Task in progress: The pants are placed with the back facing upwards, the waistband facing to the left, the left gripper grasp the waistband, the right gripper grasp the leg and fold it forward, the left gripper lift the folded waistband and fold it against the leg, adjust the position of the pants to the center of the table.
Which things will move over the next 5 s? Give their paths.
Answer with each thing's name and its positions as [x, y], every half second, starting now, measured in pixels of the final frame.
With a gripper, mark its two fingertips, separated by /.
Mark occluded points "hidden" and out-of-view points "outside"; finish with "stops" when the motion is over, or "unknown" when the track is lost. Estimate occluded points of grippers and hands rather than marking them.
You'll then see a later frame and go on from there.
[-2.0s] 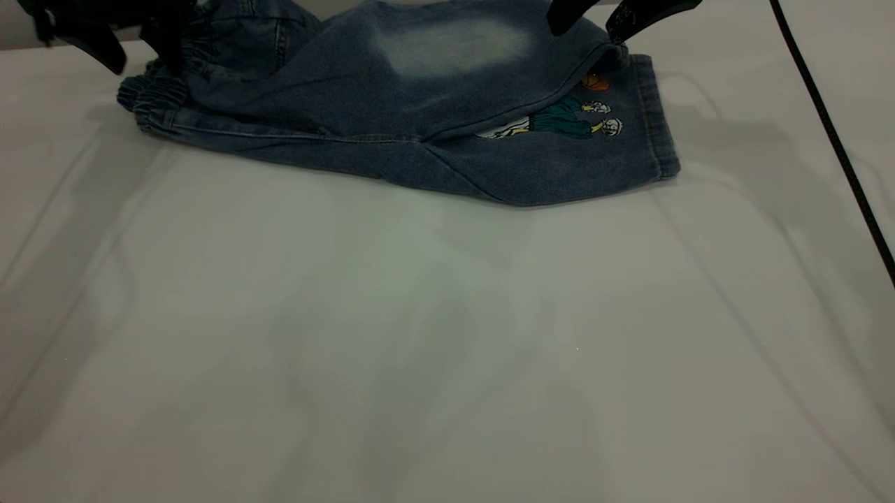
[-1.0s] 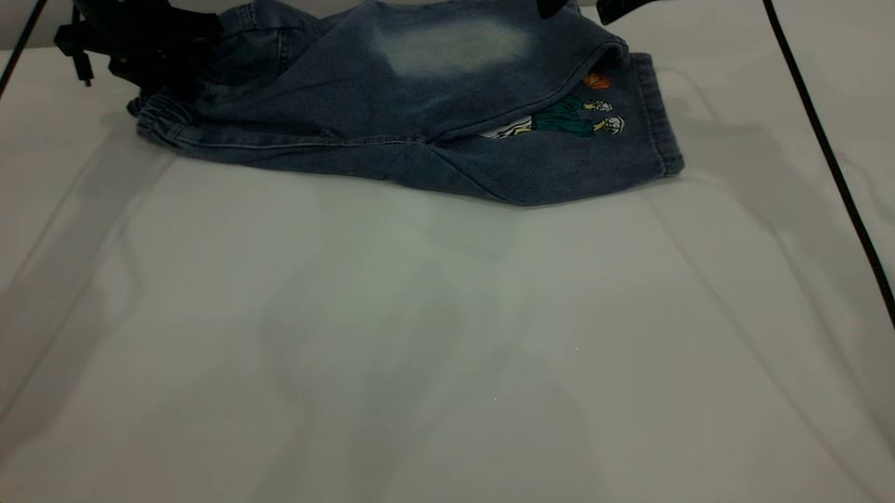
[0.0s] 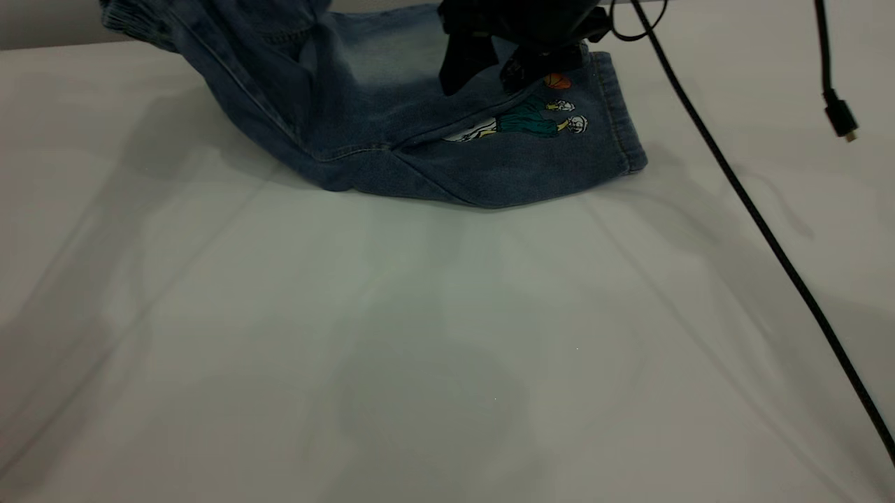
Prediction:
blue denim pants: [406, 95] [415, 98] [425, 99] [437, 101] [463, 107] [484, 111] [493, 111] stops
left gripper: outside outside outside outside outside outside outside outside outside [477, 29]/[529, 46] [498, 95]/[522, 99]
right gripper: [447, 94]/[508, 91] [483, 144]/[539, 126] [532, 170]/[587, 143] [525, 122]/[581, 99] outside outside outside outside outside outside outside

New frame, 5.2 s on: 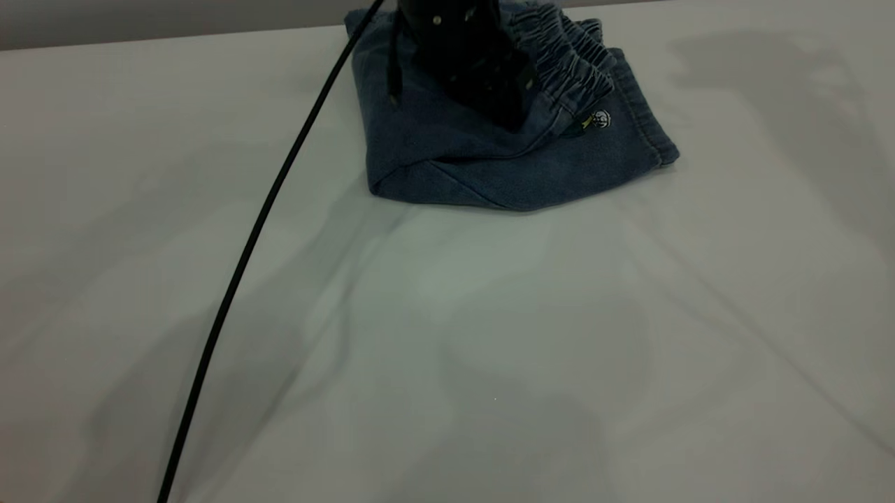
blue denim pants: [499, 110] [480, 142] [475, 148] [472, 152] [463, 161] [454, 171] stops
left gripper: [509, 129]/[519, 126] [467, 112]/[494, 120] [461, 64]/[493, 77] [467, 101]/[485, 101] [448, 72]/[484, 81] [429, 44]/[483, 61] outside outside outside outside outside

